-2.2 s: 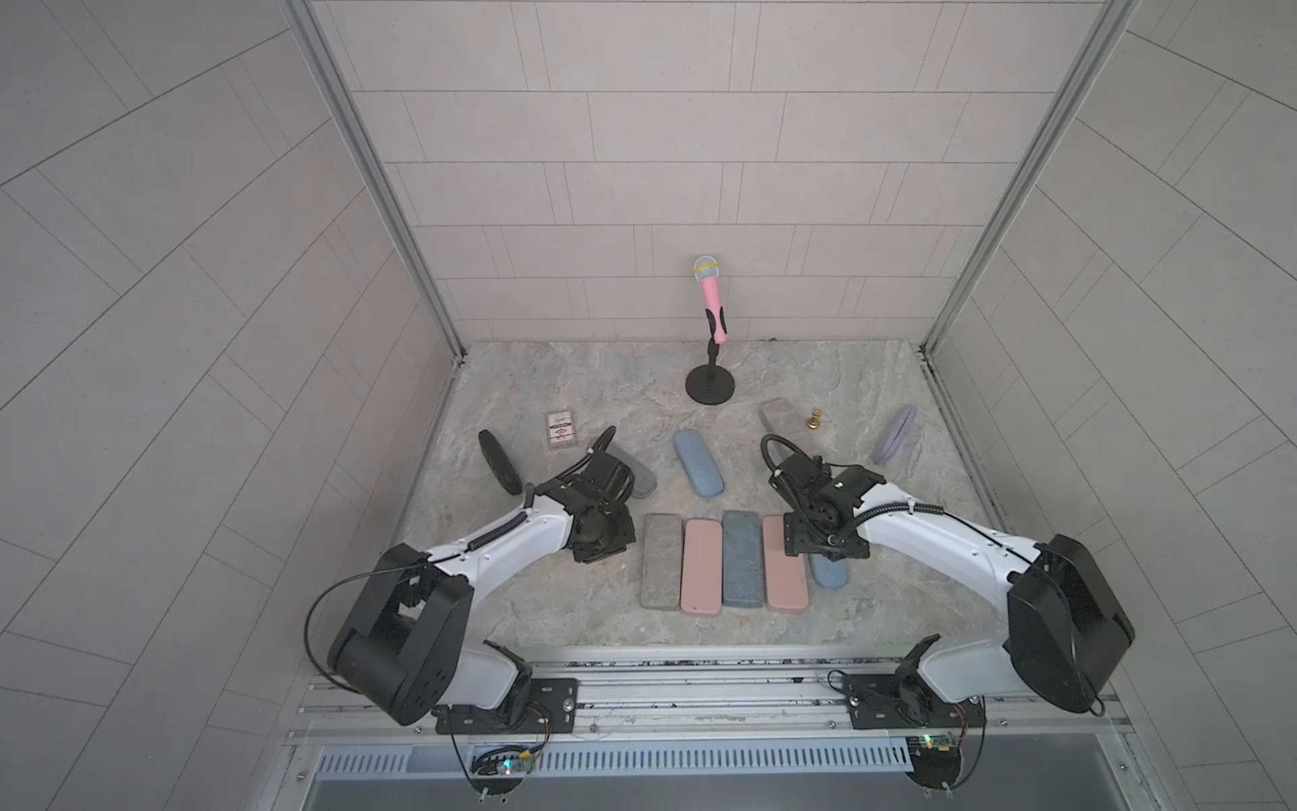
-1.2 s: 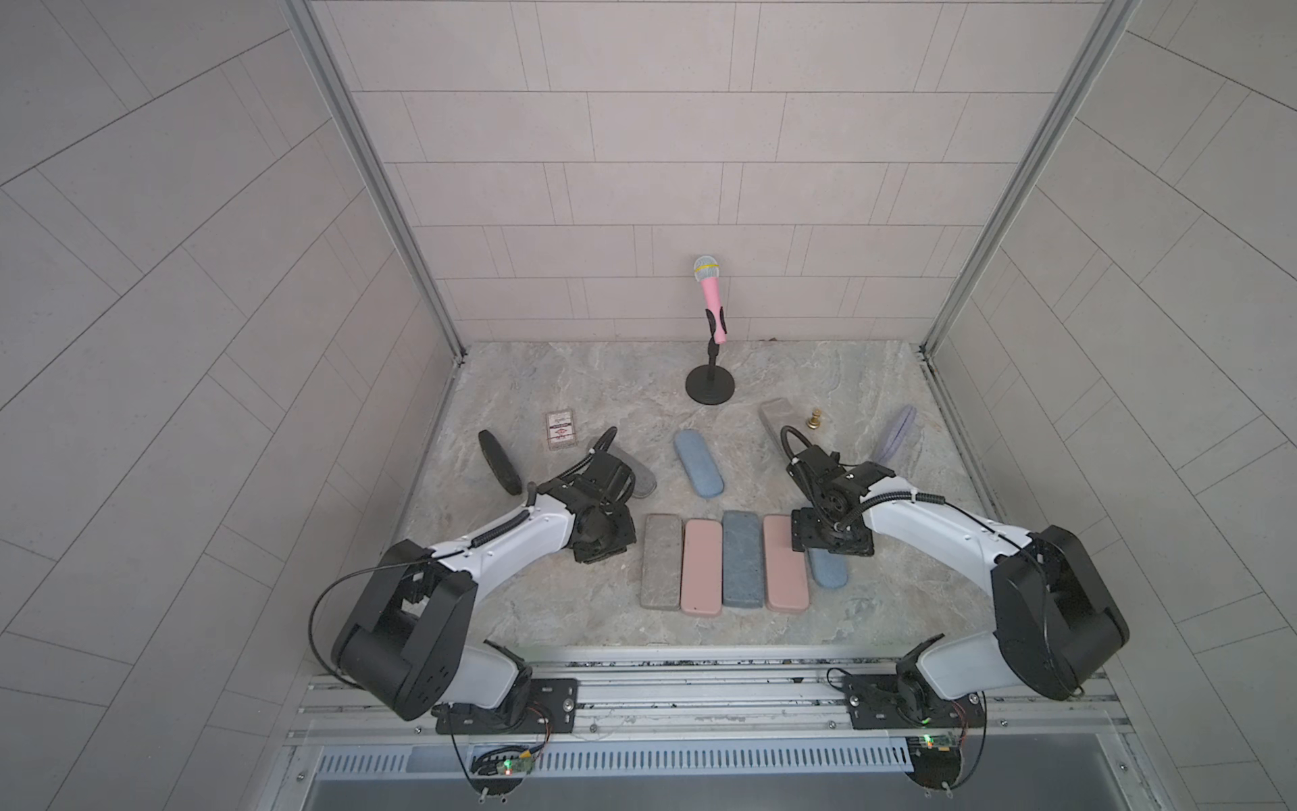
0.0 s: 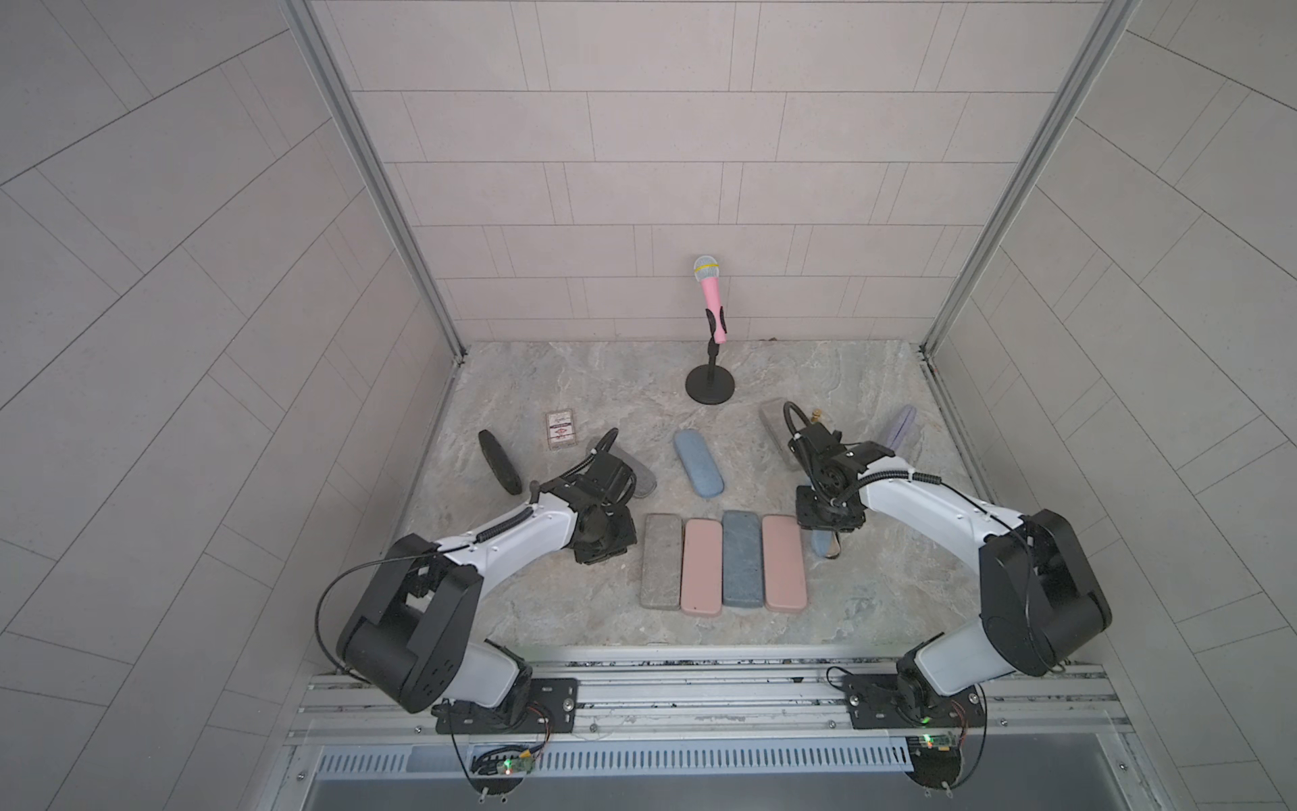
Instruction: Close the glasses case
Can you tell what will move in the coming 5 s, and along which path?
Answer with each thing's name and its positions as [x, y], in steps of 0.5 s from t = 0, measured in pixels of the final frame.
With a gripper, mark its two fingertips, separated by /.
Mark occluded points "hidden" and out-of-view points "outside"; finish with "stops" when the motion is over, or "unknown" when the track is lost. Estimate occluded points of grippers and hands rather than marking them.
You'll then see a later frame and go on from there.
light blue oval glasses case: [821, 523] [765, 488] [732, 465] stops
gray rectangular glasses case: [788, 434] [788, 434] [788, 434] [788, 434] [788, 434] [788, 434] [796, 444] [816, 489] [827, 549] [825, 558] [823, 566]
right gripper: [805, 525]/[849, 527] [751, 492]/[793, 492] [718, 469]/[763, 466] [728, 453]/[783, 449] [754, 438]/[813, 434] [770, 442]/[829, 440] [778, 458]/[826, 457] [794, 506]/[848, 506] [802, 565]/[859, 568] stops

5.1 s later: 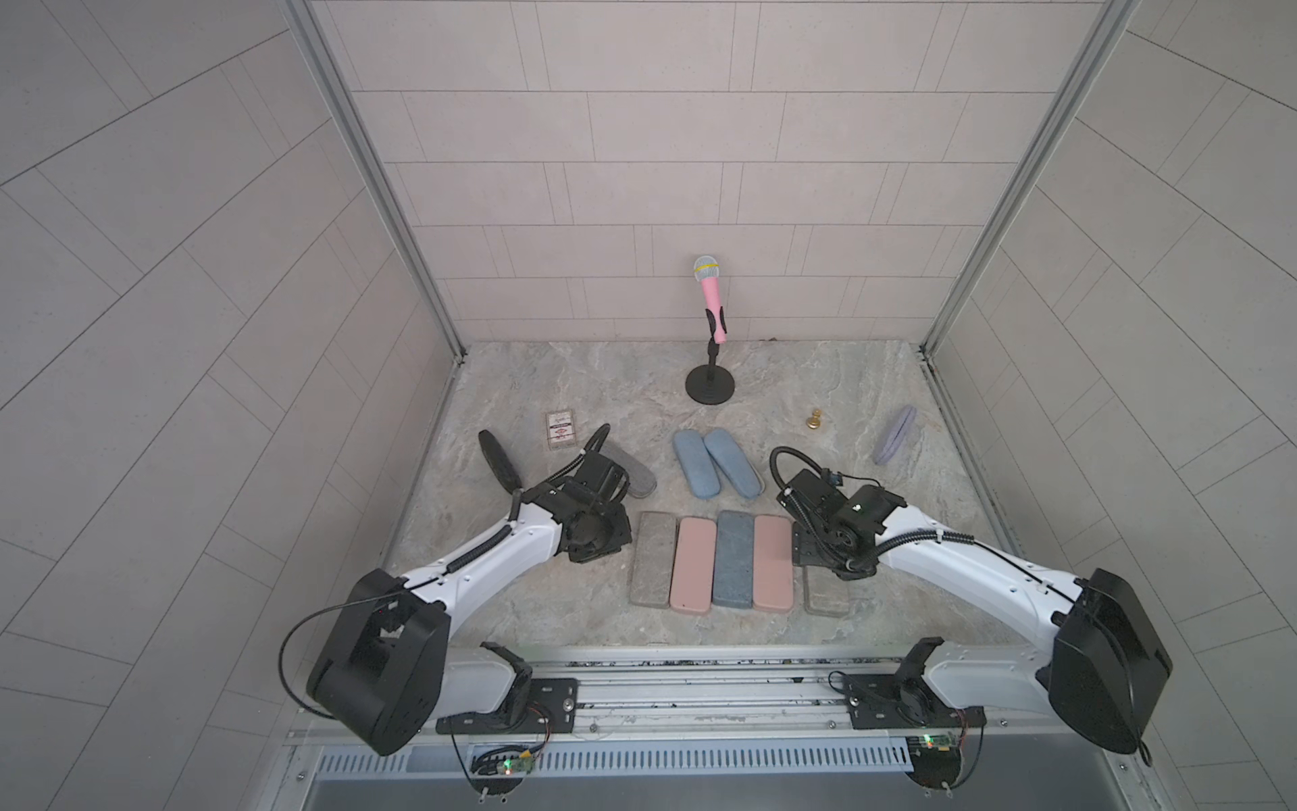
purple oval glasses case: [894, 434] [894, 434] [894, 434] [894, 434] hidden hidden hidden hidden hidden [771, 460] [779, 465]
left gripper: [578, 558]/[624, 541] [586, 566]/[633, 551] [595, 574]/[642, 560] [604, 582]/[651, 570] [596, 565]/[642, 553] [587, 549]/[634, 537] stops
right gripper: [801, 562]/[853, 574] [807, 558]/[858, 567] [813, 554]/[863, 560] [819, 549]/[867, 554] [826, 502]/[877, 515] [834, 455]/[888, 476] [832, 447]/[883, 468] [827, 449]/[874, 467] [801, 459]/[840, 474] [768, 474]/[800, 488] [772, 477]/[809, 493]

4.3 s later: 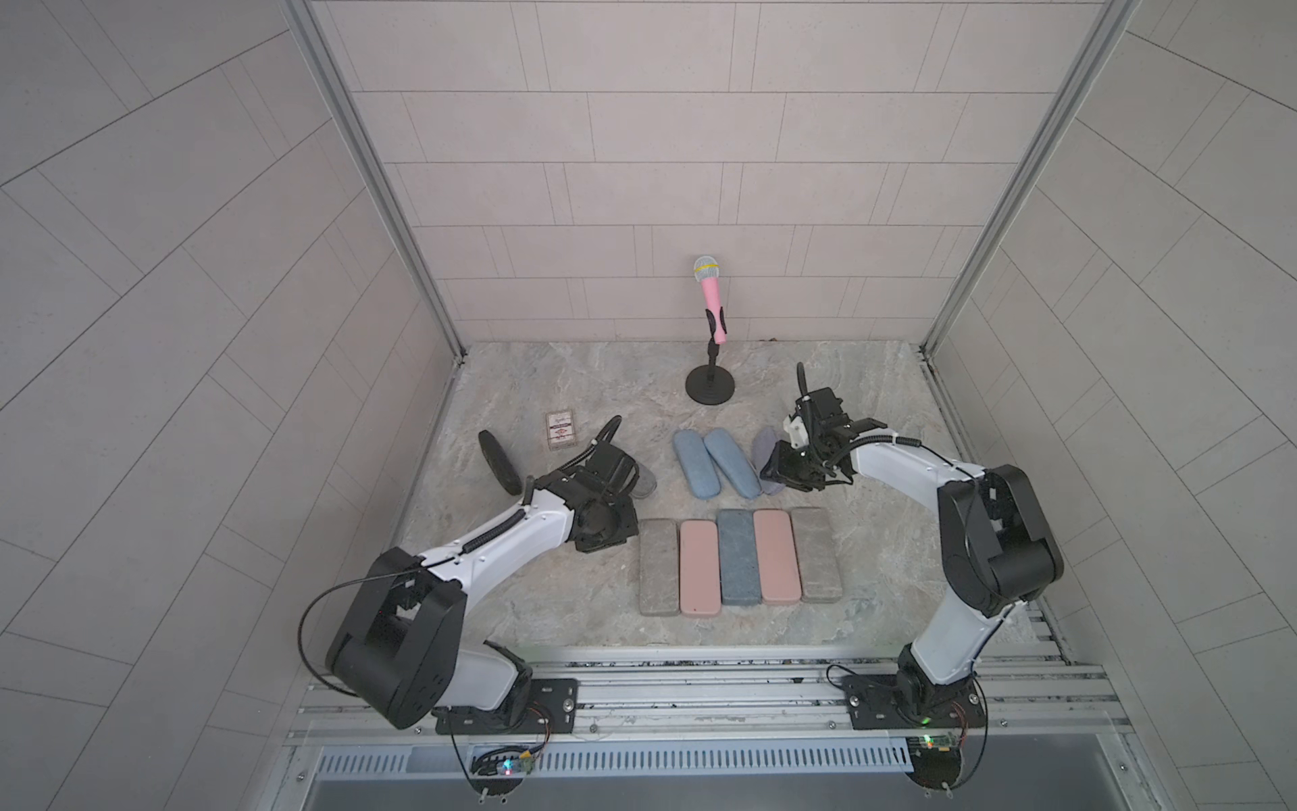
black oval glasses case: [499, 460] [499, 460] [499, 460] [499, 460] [499, 460] [499, 460] [499, 460] [499, 460] [499, 460] [500, 460] [542, 438]
left gripper: [584, 547]/[630, 535] [584, 547]/[630, 535] [585, 546]/[631, 534] [590, 539]/[636, 528] [594, 533]/[640, 523] [592, 524]/[638, 514] [591, 503]/[637, 491] [578, 485]/[623, 473] [525, 472]/[566, 454] [494, 469]/[529, 445] [527, 459]/[558, 436]
right gripper: [766, 472]/[796, 487] [771, 476]/[805, 491] [776, 476]/[815, 491] [786, 464]/[826, 474] [788, 453]/[828, 459] [771, 455]/[812, 460] [769, 464]/[816, 467] [750, 467]/[801, 465] [730, 473]/[782, 467] [718, 476]/[770, 468] [731, 478]/[782, 472]

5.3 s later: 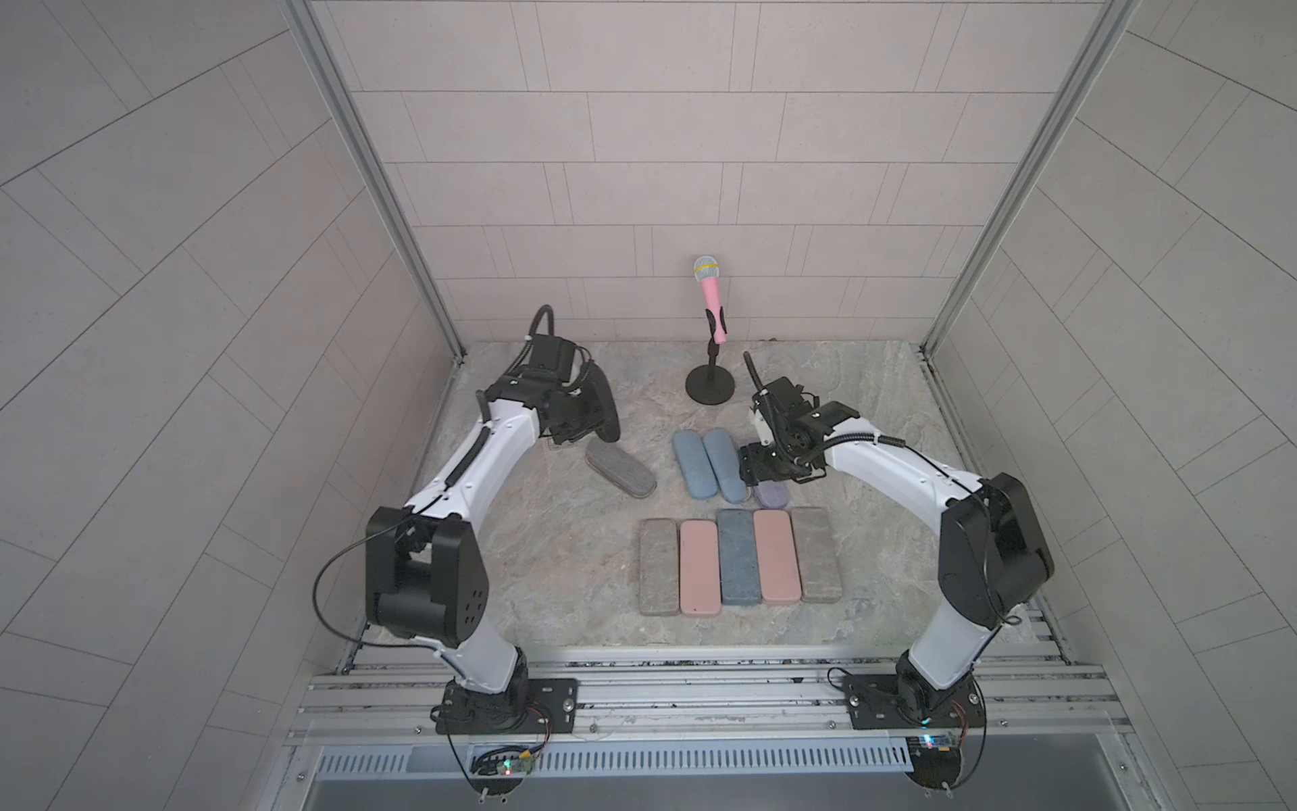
light blue oval glasses case: [726, 464] [726, 464] [726, 464] [726, 464] [739, 467] [750, 468] stops
black oval glasses case: [602, 403] [673, 442] [672, 444] [666, 454] [677, 458] [686, 461] [683, 462] stops
left gripper: [574, 432]/[604, 416] [644, 464]/[673, 450] [644, 466]/[672, 452] [639, 474]/[668, 462] [646, 480]/[676, 468] [650, 483]/[682, 470] [644, 483]/[680, 470] [638, 475]/[680, 464] [627, 445]/[668, 435] [621, 433]/[660, 423] [627, 443]/[665, 433]
right gripper: [748, 481]/[801, 476] [773, 481]/[825, 483] stops

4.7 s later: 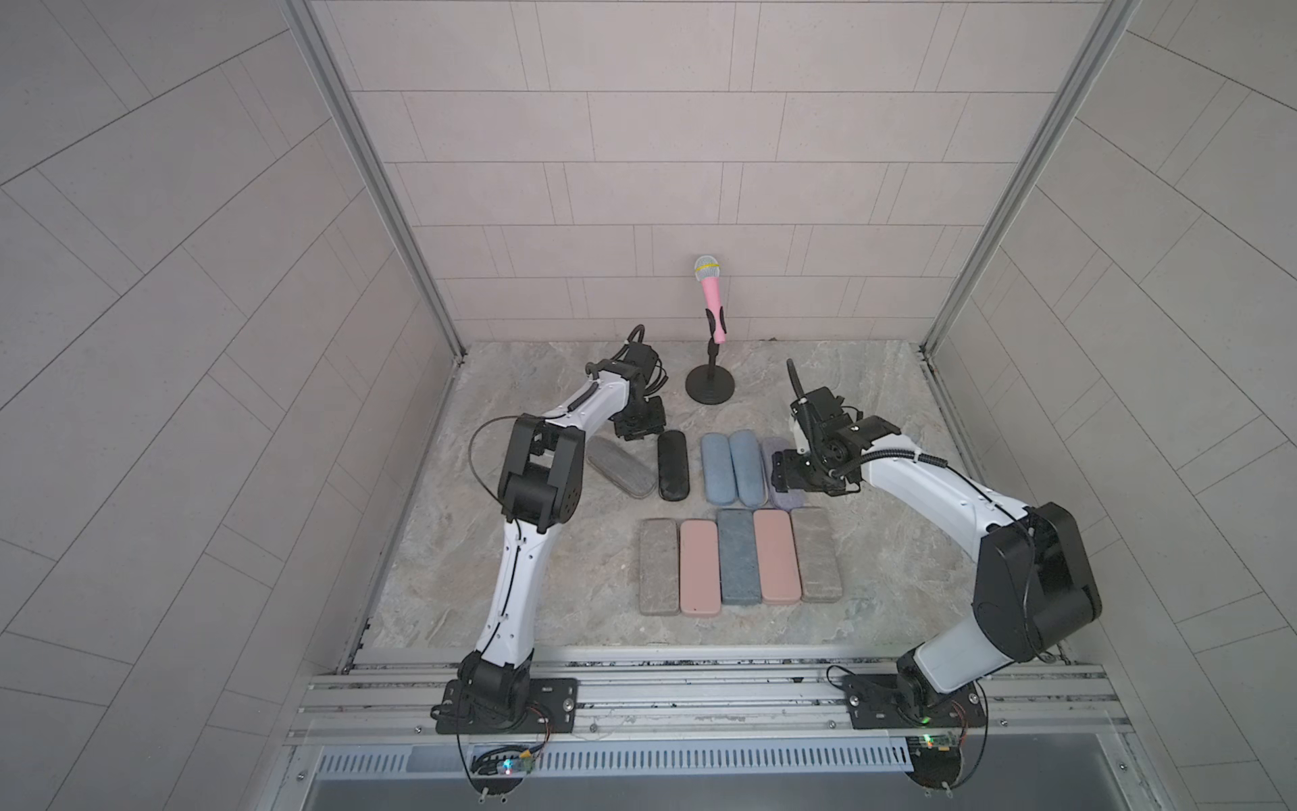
black oval glasses case: [671, 464] [680, 467] [690, 469] stops
gray oval glasses case with tan lining: [620, 466] [620, 467] [620, 468] [620, 468] [620, 468] [620, 468] [620, 468] [619, 468] [620, 469] [637, 465] [657, 444]
left gripper: [622, 436]/[661, 426] [631, 449]/[669, 440] [640, 463]/[677, 454] [633, 470]/[669, 460] [584, 462]/[617, 444] [544, 483]/[576, 460] [530, 513]/[560, 489] [532, 518]/[562, 494] [535, 517]/[564, 493] [552, 500]/[577, 476] [599, 474]/[613, 451]
right gripper: [778, 487]/[827, 489] [778, 487]/[828, 490] [778, 488]/[828, 492] [762, 489]/[808, 495] [700, 491]/[728, 506] [640, 489]/[659, 506] [609, 484]/[627, 501] [609, 481]/[627, 499] [616, 478]/[634, 495] [631, 474]/[649, 490] [651, 455]/[667, 470]

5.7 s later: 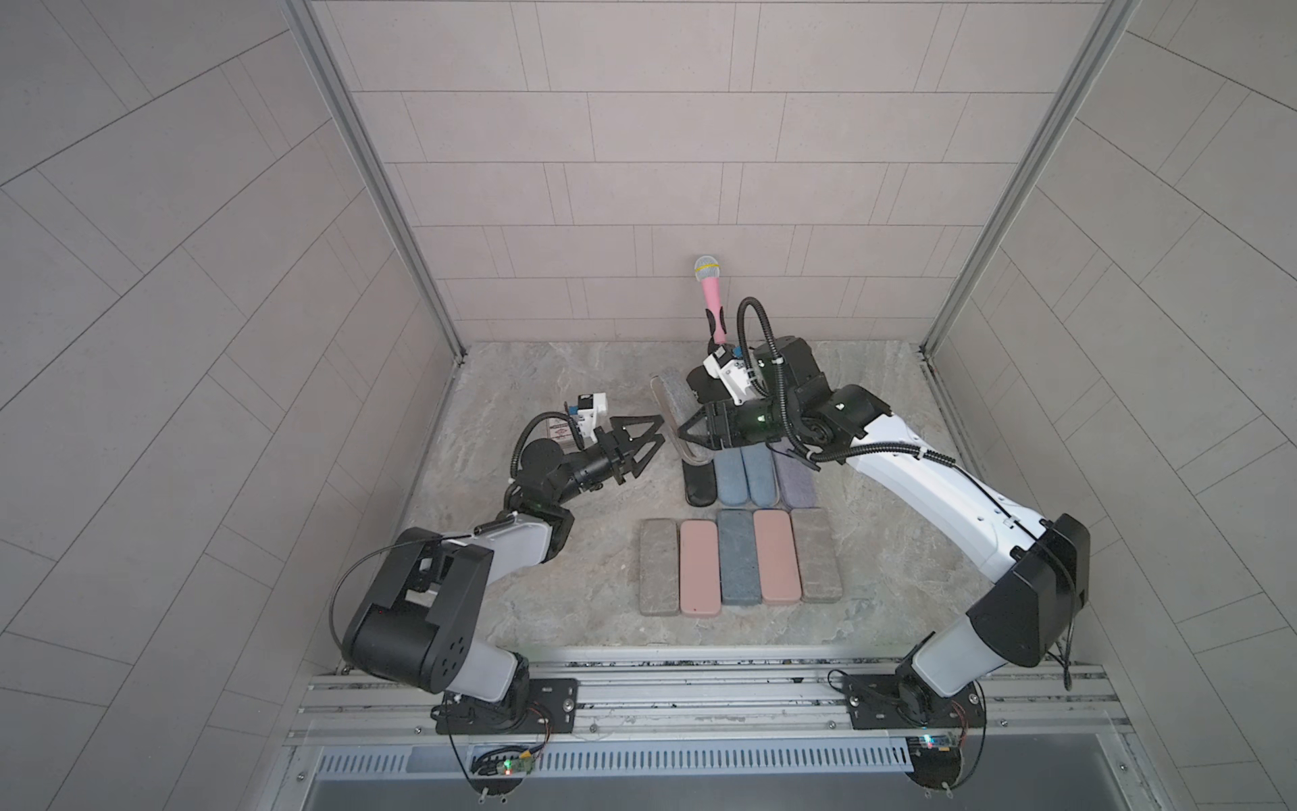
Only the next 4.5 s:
gray oval glasses case with tan lining: [683, 416] [682, 417] [682, 419] [681, 420] [683, 422] [686, 425] [688, 431] [687, 424] [679, 436] [672, 451]
left gripper: [663, 440]/[661, 418] [665, 439]/[665, 419] [667, 437]/[669, 421] [669, 437]/[673, 422] [671, 442]/[674, 425] [671, 446]/[672, 427] [659, 444]/[657, 423] [645, 446]/[653, 427] [633, 464]/[646, 449] [648, 468]/[661, 454]

